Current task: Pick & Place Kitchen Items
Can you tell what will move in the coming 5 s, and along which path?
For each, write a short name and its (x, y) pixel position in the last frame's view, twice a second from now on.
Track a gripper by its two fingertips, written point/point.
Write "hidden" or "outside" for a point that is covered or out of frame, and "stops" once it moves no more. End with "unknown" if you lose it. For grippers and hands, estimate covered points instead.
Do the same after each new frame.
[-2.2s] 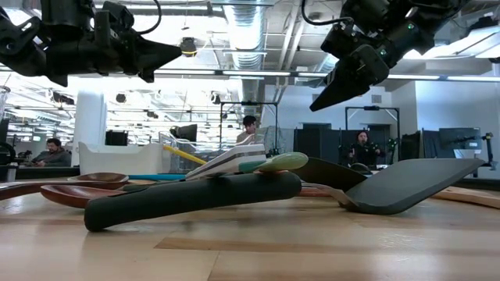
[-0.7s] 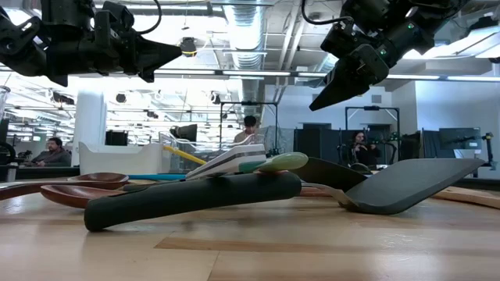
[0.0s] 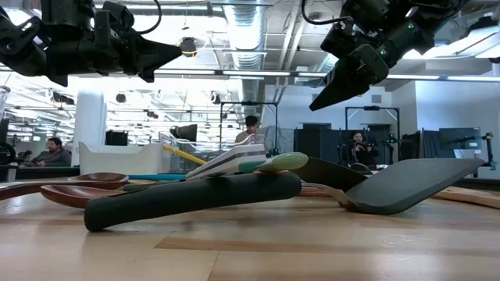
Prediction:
robot's left gripper: (181, 50)/(181, 50) (181, 50)/(181, 50) (178, 28)/(178, 28) (200, 29)/(200, 29) (248, 38)/(248, 38) (251, 47)/(251, 47) (260, 32)/(260, 32) (304, 49)/(304, 49) (285, 86)/(285, 86) (246, 122)/(246, 122) (208, 142)/(208, 142)
robot's right gripper: (310, 108)/(310, 108) (298, 94)/(298, 94) (295, 89)/(295, 89) (313, 78)/(313, 78) (342, 55)/(342, 55) (368, 39)/(368, 39) (369, 44)/(369, 44) stops

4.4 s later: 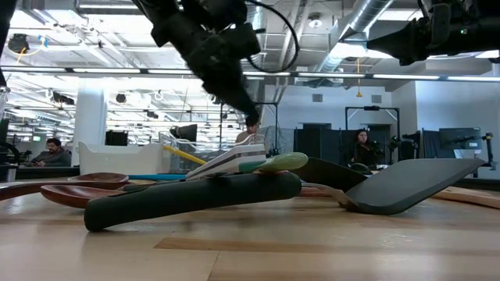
robot's left gripper: (256, 116)/(256, 116) (211, 140)/(211, 140) (186, 153)/(186, 153) (191, 152)/(190, 152) (197, 150)/(193, 150) (201, 148)/(195, 148) (204, 147)/(198, 146) (188, 172)/(181, 173) (197, 172)/(192, 172) (187, 183)/(181, 183) (193, 182)/(189, 183)

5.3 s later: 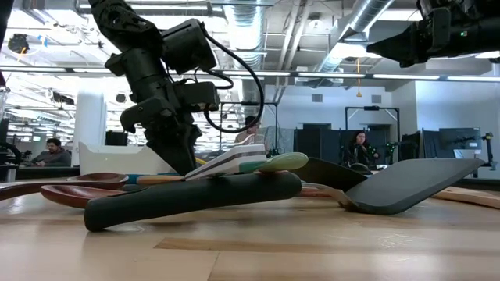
blue silicone spatula: (171, 179) (171, 179) (174, 151) (184, 87) (192, 57) (206, 79) (210, 101) (213, 116) (215, 133) (215, 137) (213, 139)
robot's left gripper: (192, 182)/(191, 182) (191, 182)/(191, 182) (191, 162)/(190, 162) (205, 75)/(205, 75) (203, 49)/(203, 49) (218, 74)/(219, 74) (222, 100)/(222, 100) (227, 106)/(227, 106) (227, 131)/(227, 132) (226, 133)/(227, 133) (223, 137)/(224, 137)

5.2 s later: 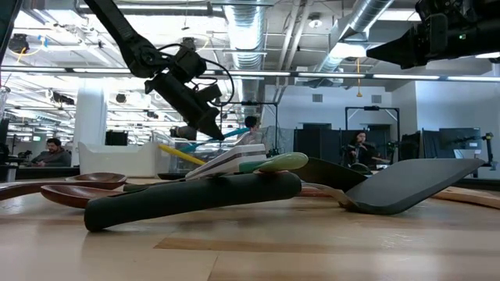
blue silicone spatula: (212, 140) (210, 144) (207, 148) (206, 153) (205, 159) (205, 165) (205, 168) hidden hidden hidden hidden
yellow utensil: (194, 160) (194, 160) (194, 160) (195, 162) (196, 165) (198, 168) (199, 171) stops
robot's left gripper: (222, 138)/(223, 138) (220, 138)/(220, 138) (215, 146)/(215, 146) (214, 146)/(215, 147) (216, 143)/(218, 144) (224, 120)/(224, 120) (229, 100)/(229, 100) (209, 127)/(209, 127) (201, 155)/(201, 155) (208, 156)/(208, 156) (221, 152)/(222, 152)

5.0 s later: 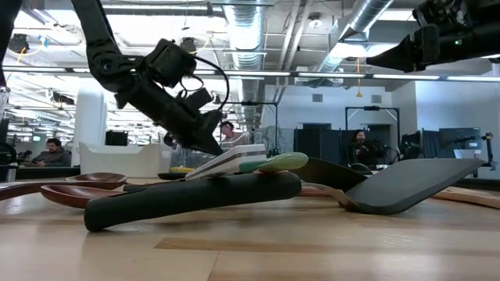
yellow utensil: (202, 171) (207, 169) (209, 163) (207, 170) stops
clear plastic bin: (212, 156) (220, 155) (222, 149) (220, 155) stops
robot's left gripper: (221, 152)/(222, 152) (240, 152)/(240, 152) (241, 154)/(241, 154) (231, 167)/(231, 167) (238, 148)/(238, 148) (236, 115)/(236, 115) (236, 65)/(237, 65) (240, 52)/(240, 52) (241, 51)/(241, 51) (242, 45)/(242, 45) outside

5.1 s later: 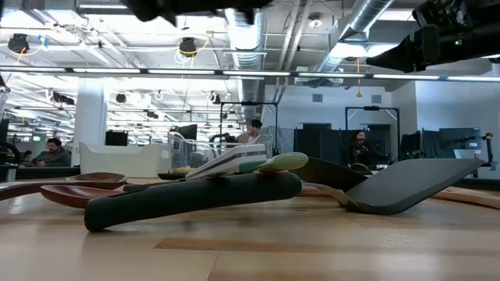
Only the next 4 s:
robot's left gripper: outside outside outside (391, 39)/(390, 39) (301, 33)/(301, 33) (273, 88)/(273, 88) (271, 102)/(271, 102) (239, 134)/(239, 134) (244, 145)/(244, 145)
robot's right gripper: (366, 62)/(366, 62) (366, 62)/(366, 62) (366, 62)/(366, 62) (366, 63)/(366, 63) (367, 70)/(367, 70) stops

